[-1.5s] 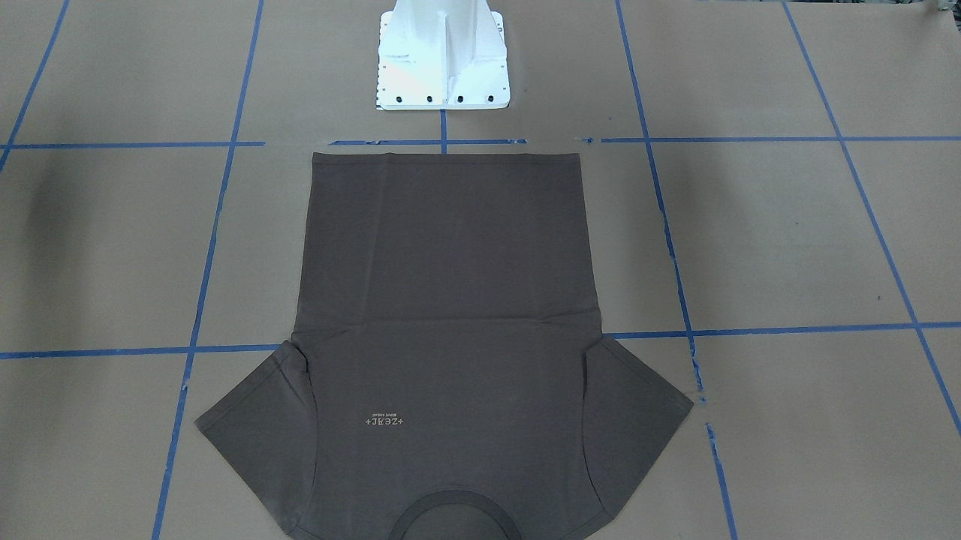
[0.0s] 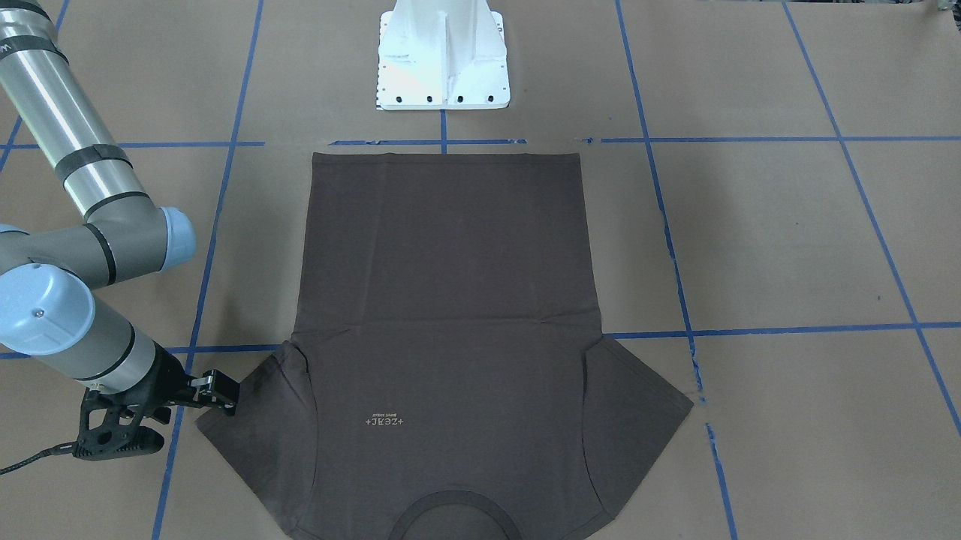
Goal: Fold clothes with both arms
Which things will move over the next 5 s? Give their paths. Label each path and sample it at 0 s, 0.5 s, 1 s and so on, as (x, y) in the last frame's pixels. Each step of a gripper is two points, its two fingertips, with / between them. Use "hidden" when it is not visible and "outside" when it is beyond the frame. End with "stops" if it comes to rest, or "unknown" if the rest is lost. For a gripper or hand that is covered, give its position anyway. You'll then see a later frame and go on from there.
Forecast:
dark brown T-shirt: (446, 369) (446, 369) (446, 369) (448, 369) (453, 368) (463, 364) stops
robot's left gripper: outside outside outside outside outside outside outside outside/(951, 279) (881, 349)/(816, 336) (757, 380)/(700, 381) (713, 391)/(661, 396)
robot's right gripper: (231, 410)/(171, 418) (233, 415)/(174, 421) (231, 417)/(184, 422) (218, 422)/(216, 423) (259, 424)/(258, 424) (359, 414)/(357, 414) (396, 405)/(393, 406) (412, 387)/(365, 400) (344, 336)/(282, 341) (278, 293)/(215, 294) (279, 288)/(215, 290)

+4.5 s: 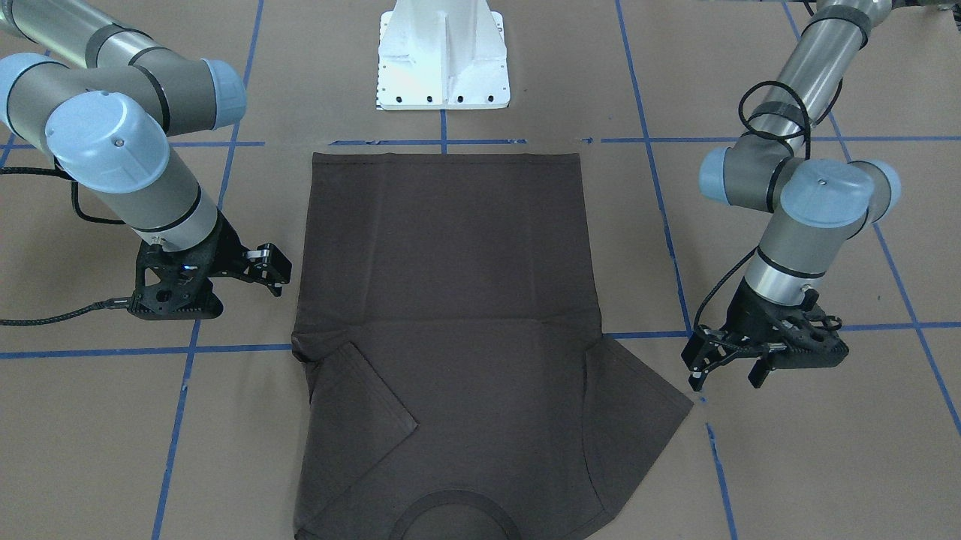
robot's left gripper: (752, 382)/(697, 384) (711, 391)/(659, 396) (705, 399)/(655, 405) (707, 400)/(659, 406) (699, 404)/(666, 409) (690, 406)/(670, 409) (668, 407)/(666, 407) (605, 413)/(603, 413) (538, 410)/(536, 411) (523, 419)/(521, 420) (522, 419)/(506, 423)
robot's right gripper: (277, 292)/(214, 293) (279, 288)/(216, 290) (283, 288)/(220, 290) (285, 288)/(222, 289) (287, 286)/(224, 287) (288, 286)/(225, 287) (287, 286)/(224, 286) (291, 282)/(228, 284) stops

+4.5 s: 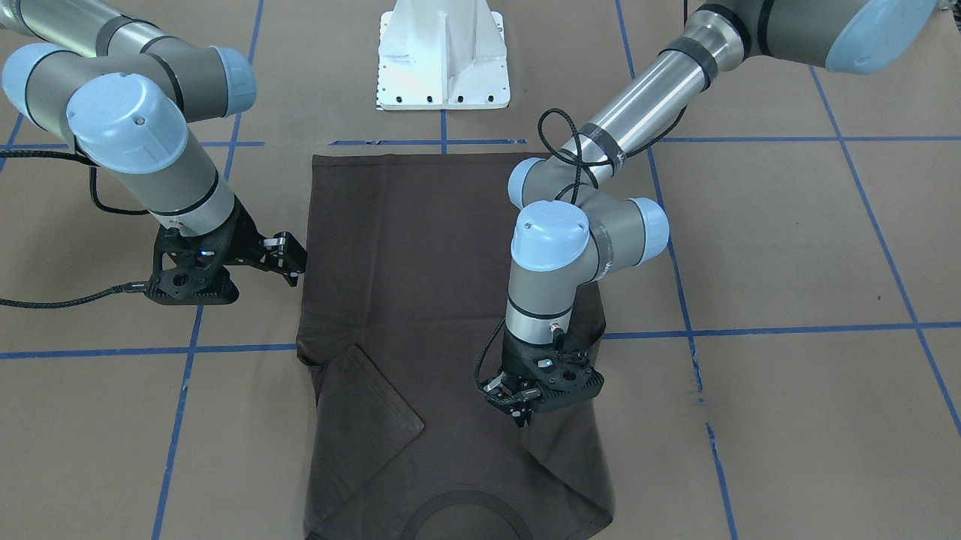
robot's left gripper: (522, 420)/(521, 420) (522, 418)/(504, 423) (532, 368)/(477, 377) (574, 290)/(517, 293) (606, 246)/(550, 244) (605, 241)/(549, 239) (605, 241)/(549, 239) (605, 240)/(548, 238) (605, 240)/(549, 238) (606, 241)/(550, 239) (602, 194)/(555, 196)
robot's right gripper: (292, 281)/(230, 282) (293, 281)/(230, 281) (304, 262)/(244, 264) (320, 227)/(267, 227) (333, 181)/(285, 181) (340, 172)/(294, 171) (338, 173)/(297, 171) (332, 171)/(303, 170) (325, 169)/(311, 169) (322, 165)/(321, 165) (331, 155)/(330, 155)

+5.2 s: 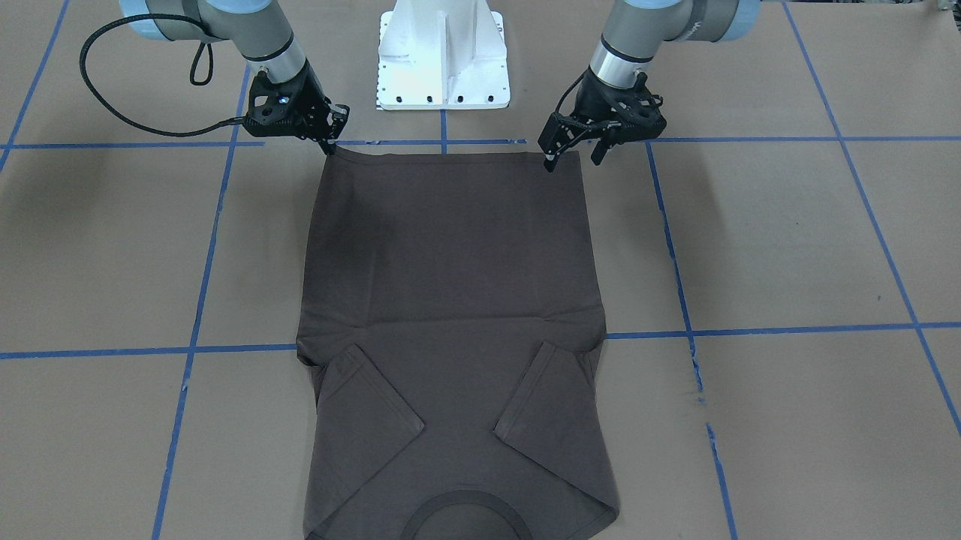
dark brown T-shirt: (455, 355) (455, 355) (455, 355) (455, 355) (455, 355) (456, 354) (458, 350) (459, 347) (459, 337) (456, 306) (453, 276)
robot's left gripper: (592, 164)/(549, 170) (587, 151)/(547, 163) (585, 150)/(547, 163) (588, 155)/(552, 169) (585, 155)/(553, 167) (581, 156)/(554, 166) (576, 155)/(554, 163) (568, 157)/(560, 160) (563, 151)/(561, 152) (558, 117)/(557, 117) (543, 65)/(541, 65)
robot's right gripper: (332, 153)/(331, 153) (333, 155)/(331, 155) (332, 157)/(331, 157) (332, 157)/(331, 157) (333, 155)/(331, 155) (333, 154)/(332, 154) (333, 154)/(332, 154) (332, 154)/(331, 155) (330, 154)/(329, 154) (311, 128)/(310, 128) (302, 71)/(301, 71)

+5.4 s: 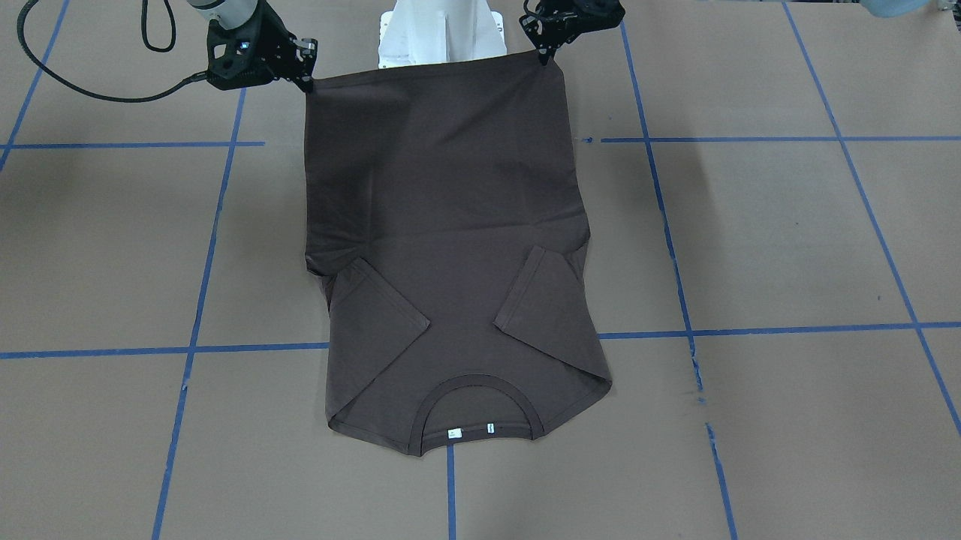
dark brown T-shirt: (451, 253) (455, 285) (457, 304) (459, 322) (459, 328) (460, 330) stops
robot's left gripper: (545, 63)/(543, 64) (562, 113)/(560, 113) (598, 204)/(595, 204) (617, 287)/(614, 288) (636, 332)/(634, 333) (627, 341)/(625, 341) (618, 348)/(616, 349) (631, 351)/(595, 362) (632, 341)/(579, 355) (625, 330)/(570, 343) (618, 318)/(562, 329)
robot's right gripper: (310, 89)/(309, 89) (310, 161)/(308, 161) (305, 236)/(304, 236) (296, 312)/(294, 311) (301, 363)/(299, 362) (307, 389)/(306, 389) (321, 391)/(319, 390) (330, 379)/(313, 375) (352, 317)/(300, 311) (347, 282)/(297, 277) (337, 261)/(288, 257)

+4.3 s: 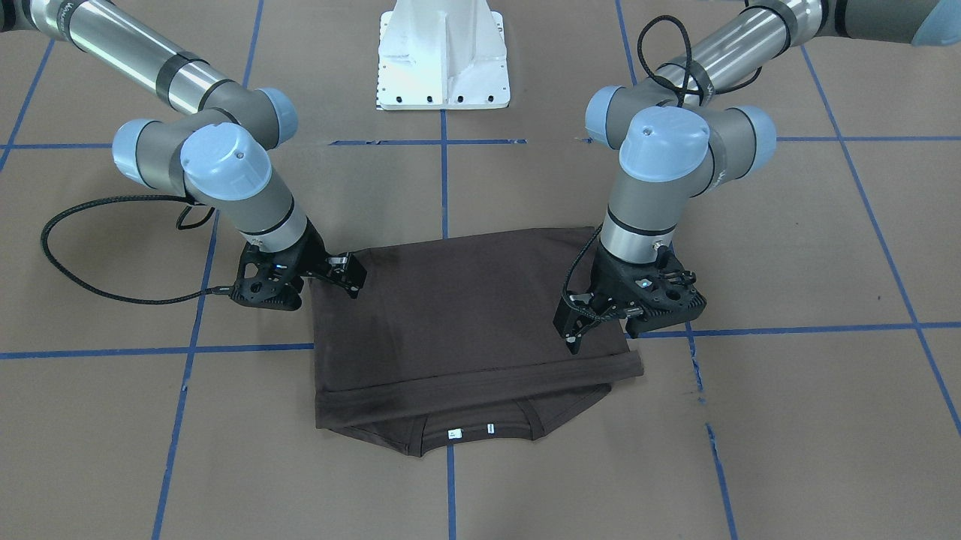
dark brown T-shirt: (464, 334) (464, 334) (464, 334) (464, 334) (451, 319) (419, 283) (387, 248) (365, 203) stops
robot's left gripper: (628, 335)/(574, 349) (621, 322)/(565, 334) (618, 317)/(561, 328) (617, 316)/(561, 326) (615, 314)/(558, 324) (615, 314)/(558, 324) (612, 308)/(554, 317) (604, 286)/(546, 293) (558, 222)/(511, 234) (526, 174)/(488, 189) (517, 172)/(490, 183)
robot's right gripper: (353, 295)/(302, 290) (337, 270)/(288, 265) (339, 256)/(293, 252) (332, 256)/(309, 254) (320, 255)/(320, 255) (303, 219)/(303, 219) (298, 128)/(298, 128) (308, 66)/(307, 66) (324, 103)/(297, 101) (312, 145)/(268, 140) (318, 160)/(274, 154)

